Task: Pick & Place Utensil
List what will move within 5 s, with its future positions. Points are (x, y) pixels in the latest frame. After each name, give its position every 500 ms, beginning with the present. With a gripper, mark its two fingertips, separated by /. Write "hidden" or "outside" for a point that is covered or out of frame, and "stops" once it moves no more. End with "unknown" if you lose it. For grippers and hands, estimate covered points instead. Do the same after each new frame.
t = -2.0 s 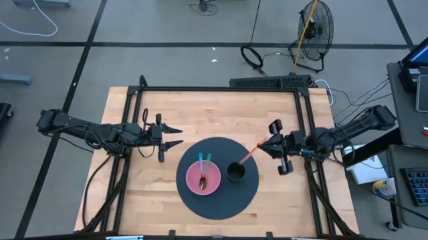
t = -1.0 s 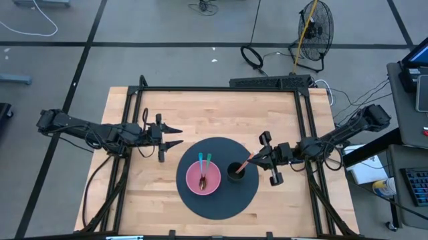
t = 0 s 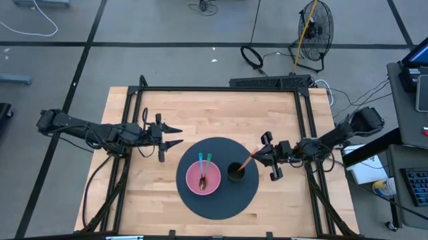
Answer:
robot's left gripper: (183, 131)/(184, 140) (183, 131)/(184, 140) (183, 130)/(184, 139) (183, 130)/(184, 139) (183, 130)/(184, 139) (183, 130)/(184, 139) (183, 129)/(184, 138) (183, 128)/(184, 137) (180, 128)/(180, 138) (173, 125)/(173, 134) (168, 126)/(168, 135)
robot's right gripper: (251, 155)/(251, 155) (248, 156)/(248, 156) (247, 157)/(247, 156) (248, 159)/(247, 154) (254, 157)/(252, 150) (259, 149)/(258, 143) (264, 148)/(262, 142) (264, 142)/(264, 136) (264, 144)/(263, 138) (265, 136)/(265, 130) (266, 137)/(266, 132)

